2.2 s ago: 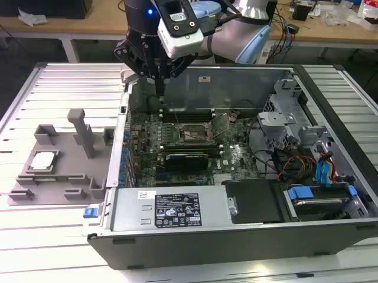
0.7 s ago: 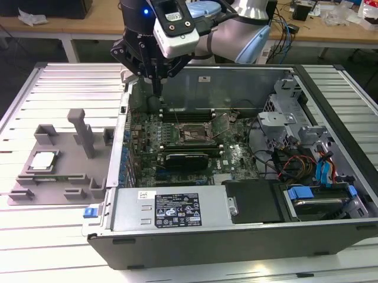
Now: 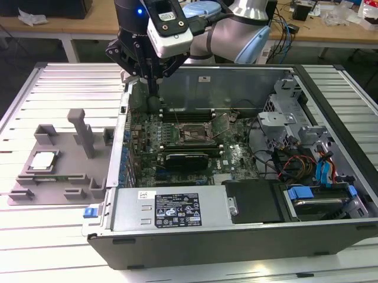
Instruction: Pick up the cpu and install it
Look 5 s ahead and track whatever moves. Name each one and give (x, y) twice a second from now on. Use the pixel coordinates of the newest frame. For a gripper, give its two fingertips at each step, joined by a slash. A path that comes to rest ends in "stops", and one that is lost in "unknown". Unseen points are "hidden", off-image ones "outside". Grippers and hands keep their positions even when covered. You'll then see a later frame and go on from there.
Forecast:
gripper: (155, 96)/(155, 96) (153, 96)/(152, 96) (152, 96)/(151, 96) (149, 96)/(149, 96) (145, 96)/(145, 96) (140, 96)/(140, 96) (137, 97)/(137, 96) (134, 96)/(134, 96) (129, 96)/(129, 96) (125, 96)/(125, 96) (121, 96)/(120, 96)

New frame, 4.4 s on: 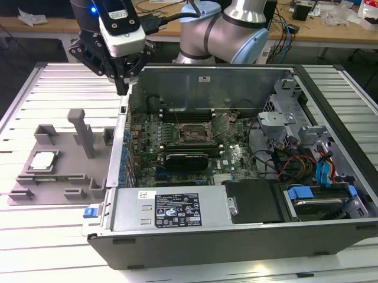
gripper: (126, 96)/(126, 96) (122, 96)/(121, 96) (119, 96)/(118, 96) (115, 96)/(115, 96) (112, 96)/(112, 96) (108, 96)/(107, 96) (103, 96)/(103, 96) (98, 97)/(98, 97) (93, 97)/(93, 97) (88, 97)/(87, 97) (84, 97)/(84, 97)

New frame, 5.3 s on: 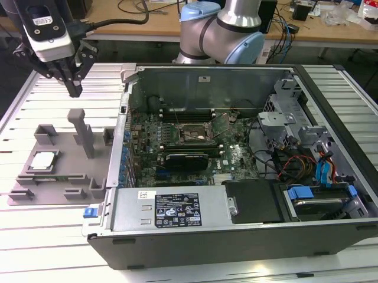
gripper: (80, 98)/(79, 98) (74, 99)/(73, 99) (64, 102)/(63, 102) (56, 105)/(56, 105) (50, 110)/(50, 110) (48, 116)/(48, 116) (47, 121)/(47, 121) (47, 121)/(47, 121) (47, 122)/(47, 122) (47, 122)/(47, 122) (43, 122)/(43, 122)

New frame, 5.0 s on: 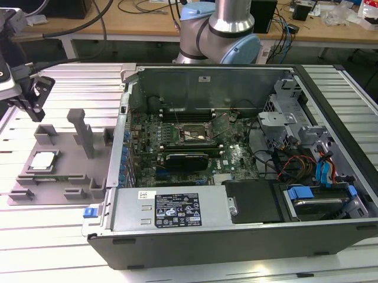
gripper: (43, 122)/(43, 122) (40, 123)/(40, 123) (38, 124)/(37, 124) (35, 126)/(35, 126) (35, 130)/(34, 130) (34, 135)/(34, 135) (35, 139)/(34, 139) (36, 144)/(36, 144) (38, 149)/(38, 149) (40, 155)/(40, 155) (40, 157)/(40, 157)

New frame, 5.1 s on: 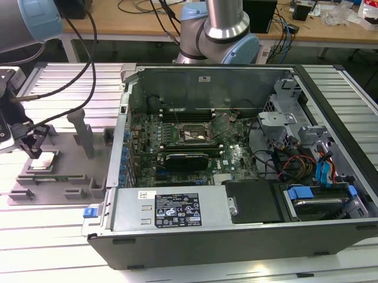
gripper: (41, 158)/(40, 158) (43, 158)/(39, 158) (51, 157)/(30, 157) (52, 158)/(30, 158) (53, 162)/(32, 161) (56, 162)/(34, 163) stops

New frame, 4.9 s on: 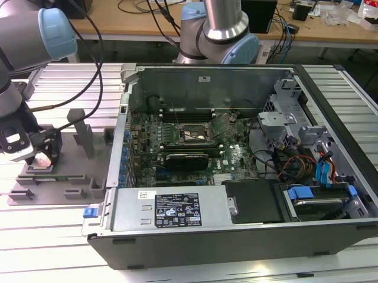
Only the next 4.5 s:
silver square CPU: (43, 161) (43, 161) (42, 160) (40, 158) (38, 155) (34, 150) (31, 146) (29, 143) (27, 140) (25, 138)
gripper: (58, 163)/(37, 164) (58, 163)/(37, 164) (57, 163)/(37, 163) (57, 162)/(37, 163) (54, 158)/(34, 159) (51, 153)/(30, 153) (48, 149)/(28, 150) (47, 146)/(26, 147) (45, 144)/(24, 145) (44, 142)/(22, 143)

